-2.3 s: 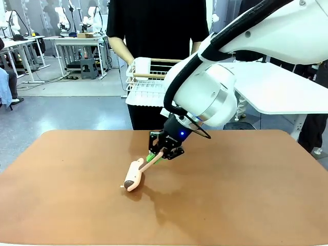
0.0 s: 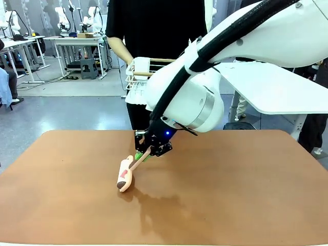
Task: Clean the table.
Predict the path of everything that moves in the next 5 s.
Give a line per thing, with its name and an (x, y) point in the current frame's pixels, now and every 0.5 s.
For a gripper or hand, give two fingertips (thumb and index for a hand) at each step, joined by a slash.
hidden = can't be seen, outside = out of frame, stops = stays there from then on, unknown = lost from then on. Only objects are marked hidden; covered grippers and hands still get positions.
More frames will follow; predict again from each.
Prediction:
pink lint roller: (130, 171) (130, 169) (138, 156) (162, 137) (204, 127) (240, 121) (256, 121) stops
white wire dish rack: (161, 83) (161, 83) (162, 83) (162, 84) (162, 84) (160, 84) (157, 84) (154, 84) (150, 85) (148, 95) (149, 130)
human hand on the left: (138, 71)/(134, 80) (138, 71)/(134, 80) (139, 71)/(134, 80) (139, 71)/(135, 81) (138, 72)/(134, 81) (136, 73)/(131, 82) (133, 73)/(129, 83) (130, 74)/(126, 83) (126, 76)/(122, 84) (122, 84)/(118, 93) (119, 106)/(114, 115)
human hand on the right: outside outside outside outside (186, 80)/(191, 84) (183, 80)/(189, 84) (181, 81)/(187, 85) (178, 81)/(184, 85) (175, 82)/(181, 86) (175, 90)/(182, 94) (181, 115)/(191, 119)
robot's right gripper: (142, 160)/(136, 159) (140, 159)/(134, 158) (151, 143)/(145, 141) (174, 124)/(169, 122) (219, 109)/(213, 108) (259, 104)/(253, 104) (269, 106)/(263, 105) stops

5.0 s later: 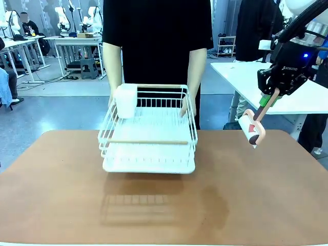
pink lint roller: (256, 121) (256, 121) (256, 121) (256, 121) (256, 121) (256, 121) (256, 121) (256, 121) (256, 121) (263, 127) (261, 126)
white wire dish rack: (149, 130) (152, 151) (153, 154) stops
human hand on the left: (119, 106)/(114, 115) (117, 120)/(113, 129) (114, 122)/(113, 128) (115, 123)/(115, 127) (129, 119)/(126, 125) (130, 116)/(127, 124) (125, 117)/(122, 124) stops
human hand on the right: (181, 115)/(191, 119) (192, 125)/(198, 130) (195, 124)/(198, 129) (198, 122)/(197, 127) (195, 120)/(196, 126) (195, 120)/(197, 126) (194, 120)/(196, 125) (190, 119)/(193, 125) (182, 119)/(188, 125) (187, 119)/(191, 125) (187, 119)/(191, 125)
robot's right gripper: (269, 105)/(263, 105) (269, 105)/(263, 105) (269, 105)/(263, 105) (269, 105)/(263, 105) (269, 105)/(263, 105) (269, 105)/(263, 105) (269, 105)/(263, 105) (269, 105)/(263, 105) (269, 105)/(263, 105) (278, 114)/(271, 111) (273, 115)/(269, 111)

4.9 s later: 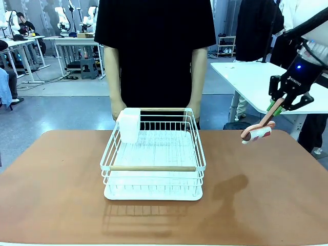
pink lint roller: (261, 126) (259, 127) (256, 134) (253, 141) (252, 149) (251, 156) (250, 159) stops
human hand on the left: (124, 118)/(120, 125) (124, 118)/(121, 125) (123, 118)/(120, 125) (123, 118)/(120, 125) (123, 118)/(120, 125) (124, 118)/(121, 125) (125, 118)/(122, 125) (127, 118)/(124, 125) (129, 117)/(126, 124) stops
human hand on the right: (186, 119)/(191, 125) (189, 119)/(193, 125) (186, 119)/(191, 125) (184, 119)/(190, 125) (184, 119)/(190, 125) (184, 119)/(190, 125) (186, 120)/(191, 125) (190, 120)/(194, 126) (193, 121)/(196, 127) stops
robot's right gripper: (274, 115)/(270, 111) (271, 117)/(267, 113) (263, 123)/(261, 119) (261, 138)/(259, 132) (254, 146)/(249, 126) (260, 145)/(253, 125) (266, 140)/(250, 119) (275, 147)/(248, 132) (287, 150)/(255, 145) stops

